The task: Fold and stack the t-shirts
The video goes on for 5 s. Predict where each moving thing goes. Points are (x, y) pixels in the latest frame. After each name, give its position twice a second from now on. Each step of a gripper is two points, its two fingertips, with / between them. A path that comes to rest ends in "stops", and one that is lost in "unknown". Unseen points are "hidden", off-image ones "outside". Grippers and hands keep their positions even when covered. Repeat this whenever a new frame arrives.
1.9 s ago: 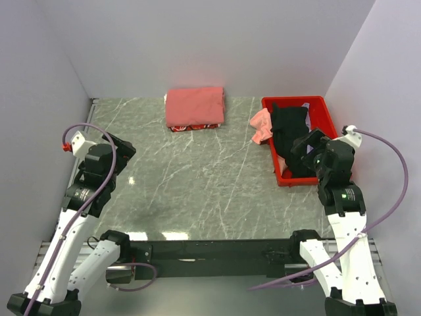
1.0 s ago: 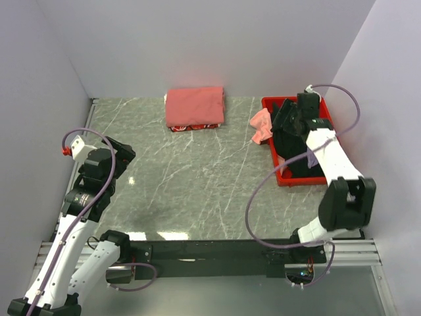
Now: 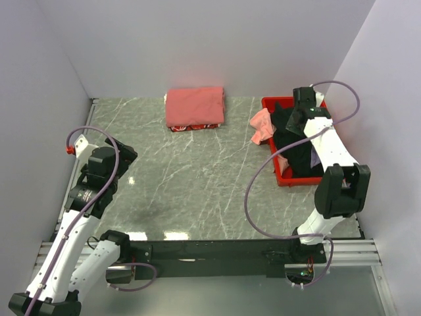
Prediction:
black t-shirt: (295, 139) (304, 122) (314, 107) (269, 111) (219, 141) (193, 161) (194, 158) (194, 157) (196, 153) (197, 152) (190, 158)
robot's left gripper: (115, 166)/(131, 148) (114, 166)/(130, 147) (115, 166)/(131, 148) (117, 165)/(132, 147) (119, 171)/(133, 152) (134, 182)/(150, 166) (147, 184)/(163, 170) (151, 178)/(167, 166) (156, 164)/(171, 155) (172, 153)/(173, 153) (159, 142)/(159, 142)
robot's right gripper: (295, 131)/(295, 131) (328, 84)/(328, 84) (346, 56)/(346, 56) (281, 64)/(281, 64) (204, 113)/(204, 113) (182, 131)/(199, 126) (203, 142)/(221, 138) (194, 188)/(210, 181) (194, 192)/(209, 187) (202, 185)/(203, 185) (215, 171)/(215, 171)

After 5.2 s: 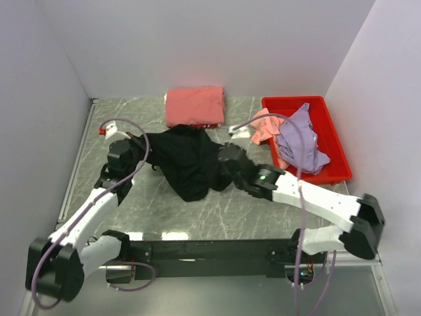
black t-shirt: (188, 160) (187, 151) (187, 162) (196, 186) (197, 186) (197, 186) (197, 186) (196, 186) (194, 186) (192, 186) (179, 171)
robot's left gripper: (148, 138)/(148, 138) (110, 122)/(110, 122) (101, 119)/(101, 119) (137, 164)/(150, 154) (115, 171)/(128, 154) (131, 172)/(140, 161) (143, 162)/(145, 159) (135, 165)/(135, 165) (129, 166)/(129, 166) (123, 164)/(123, 164) (103, 124)/(103, 124)
robot's right gripper: (225, 156)/(225, 156) (266, 119)/(266, 119) (281, 116)/(281, 116) (254, 139)/(254, 140) (250, 133)/(269, 136) (242, 152)/(260, 153) (238, 158)/(256, 158) (216, 198)/(229, 189) (224, 196)/(232, 191) (233, 182)/(233, 182) (261, 120)/(261, 120)

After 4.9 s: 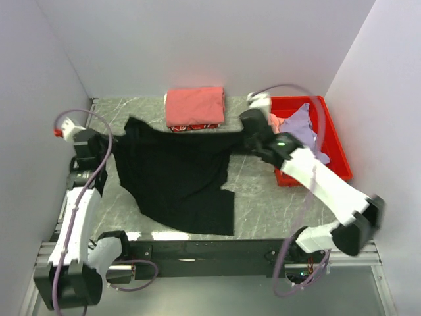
black t-shirt: (178, 176) (186, 143) (169, 174) (179, 193) (179, 199) stops
robot's left gripper: (110, 135)/(110, 135) (51, 100)/(51, 100) outside (98, 92)/(99, 91) (117, 131)/(133, 119) (120, 153)/(135, 139) (119, 166)/(130, 154) (120, 160)/(127, 153) (124, 153)/(124, 153) (120, 145)/(120, 145) (121, 147)/(121, 147)
robot's right gripper: (253, 133)/(253, 133) (309, 92)/(309, 92) (343, 118)/(343, 118) (271, 110)/(271, 110) (240, 127)/(257, 125) (238, 146)/(256, 146) (236, 152)/(253, 153) (237, 151)/(254, 152) (239, 145)/(256, 146) (243, 139)/(259, 141) (245, 140)/(260, 143)

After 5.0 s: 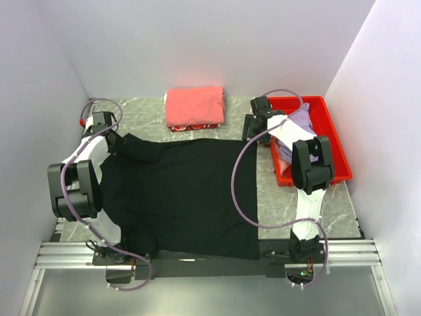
black t-shirt: (178, 198) (178, 198) (177, 198) (177, 198) (176, 200) (176, 205) (176, 209) (176, 209) (176, 207) (175, 200) (174, 183)
robot's left gripper: (121, 147)/(121, 147) (119, 143)/(119, 143) (119, 144)/(119, 144) (118, 142)/(118, 142) (112, 151)/(112, 151) (105, 173)/(105, 173) (105, 199)/(105, 192) (103, 190)/(106, 167) (122, 174)/(131, 154) (126, 166)/(135, 148) (130, 146)/(139, 129)
robot's right gripper: (246, 140)/(259, 143) (246, 143)/(258, 145) (249, 143)/(256, 145) (253, 144)/(253, 144) (252, 142)/(252, 142) (257, 154)/(257, 154) (251, 172)/(258, 172) (240, 164)/(257, 165) (230, 171)/(246, 173) (232, 159)/(247, 162) (235, 136)/(250, 141)

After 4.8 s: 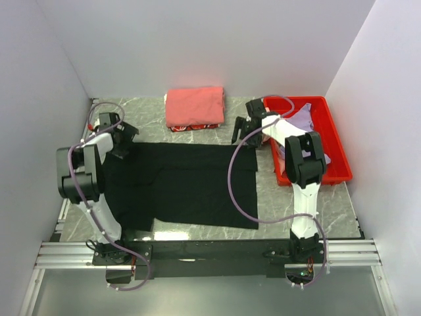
black t-shirt: (175, 186) (172, 177) (172, 175) (172, 175) (172, 175) (172, 175) (172, 175) (172, 175) (173, 173) (177, 167) (178, 161)
robot's left gripper: (128, 152)/(137, 134) (128, 139)/(139, 123) (120, 158)/(132, 139) (134, 217)/(144, 195) (131, 224)/(139, 206) (135, 219)/(137, 215) (134, 214)/(134, 214) (131, 211)/(131, 211) (129, 205)/(129, 205) (129, 186)/(129, 186) (133, 166)/(133, 166)
robot's right gripper: (233, 143)/(248, 147) (237, 130)/(252, 134) (235, 127)/(252, 130) (234, 145)/(251, 147) (234, 144)/(251, 146) (235, 145)/(251, 147) (231, 176)/(249, 175) (238, 221)/(255, 215) (246, 219)/(247, 219) (244, 204)/(244, 204) (245, 180)/(245, 180)

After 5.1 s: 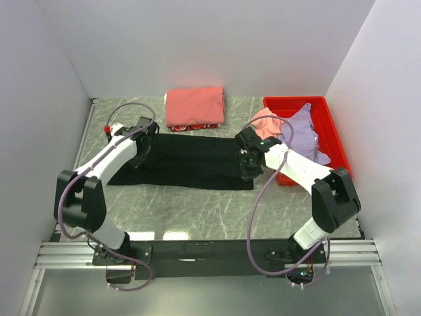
black t-shirt: (178, 160) (178, 159) (178, 158) (178, 158) (178, 157) (181, 155) (170, 165) (162, 165) (160, 162) stops
robot's left gripper: (134, 163)/(134, 163) (135, 155)/(135, 155) (129, 153)/(141, 142) (128, 156)/(143, 141) (129, 158)/(142, 143) (128, 149)/(142, 136) (129, 136)/(145, 125) (136, 123)/(151, 113) (137, 119)/(153, 108) (149, 191)/(167, 178) (150, 233)/(165, 220)
robot's right gripper: (246, 179)/(246, 179) (246, 174)/(246, 174) (242, 161)/(254, 161) (233, 162)/(246, 162) (223, 153)/(236, 152) (222, 159)/(235, 157) (194, 217)/(205, 207) (186, 219)/(197, 208) (194, 180)/(210, 173) (212, 186)/(229, 181) (206, 195)/(222, 190)

